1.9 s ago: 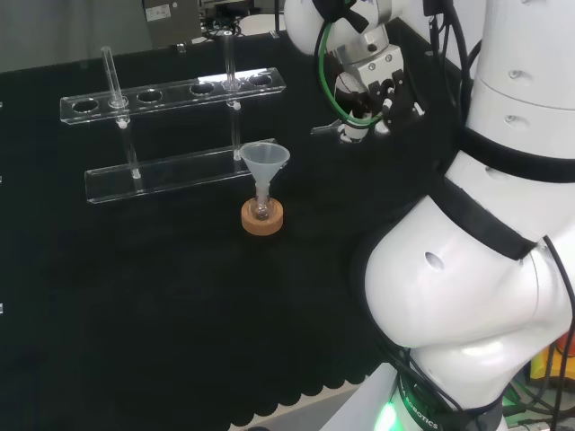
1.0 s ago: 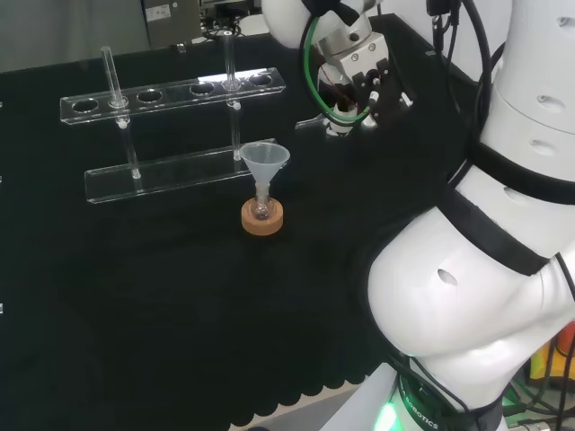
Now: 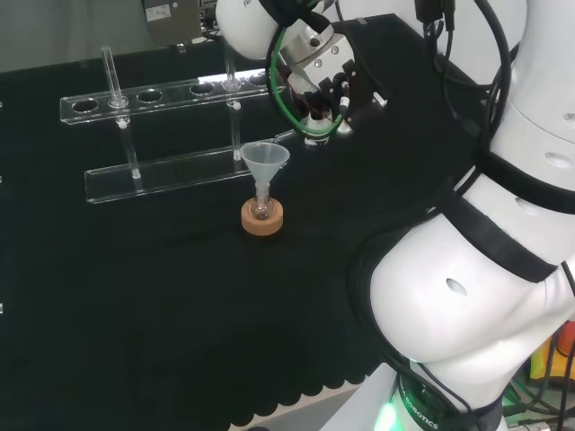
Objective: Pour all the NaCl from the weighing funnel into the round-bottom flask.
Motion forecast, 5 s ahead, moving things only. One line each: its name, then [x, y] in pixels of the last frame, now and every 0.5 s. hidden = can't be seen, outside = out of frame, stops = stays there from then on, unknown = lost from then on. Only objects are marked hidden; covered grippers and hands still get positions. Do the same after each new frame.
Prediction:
glass weighing funnel: [306, 128] [306, 129] [305, 130] [305, 131] [306, 129] [299, 128] [297, 130] [294, 132] [292, 134] stops
robot's hand: [318, 134] [318, 136] [318, 135] [317, 135] [320, 133] [312, 128] [310, 127] [310, 128] [310, 127] [310, 127] [306, 124]

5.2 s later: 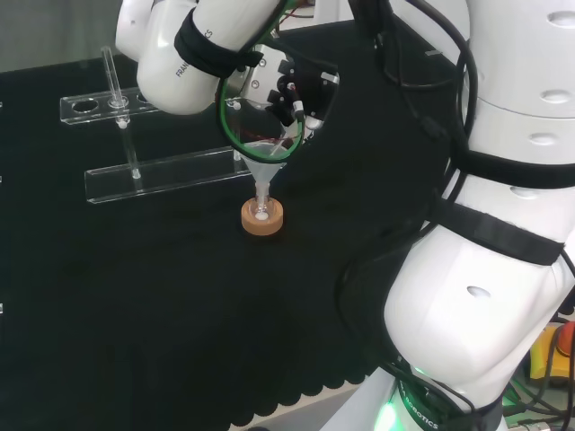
glass weighing funnel: [286, 136] [282, 137] [278, 139] [276, 139] [274, 140] [272, 140] [270, 141] [269, 141] [270, 141] [270, 141] [273, 134]
robot's hand: [304, 124] [301, 123] [296, 123] [290, 121] [290, 118] [288, 119] [286, 120] [282, 118] [284, 117] [283, 115] [290, 112]

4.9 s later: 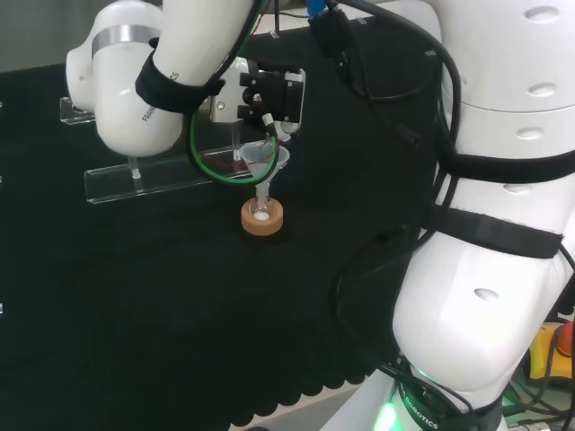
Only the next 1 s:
glass weighing funnel: [272, 136] [277, 130] [283, 124]
robot's hand: [288, 112] [296, 113] [304, 110]

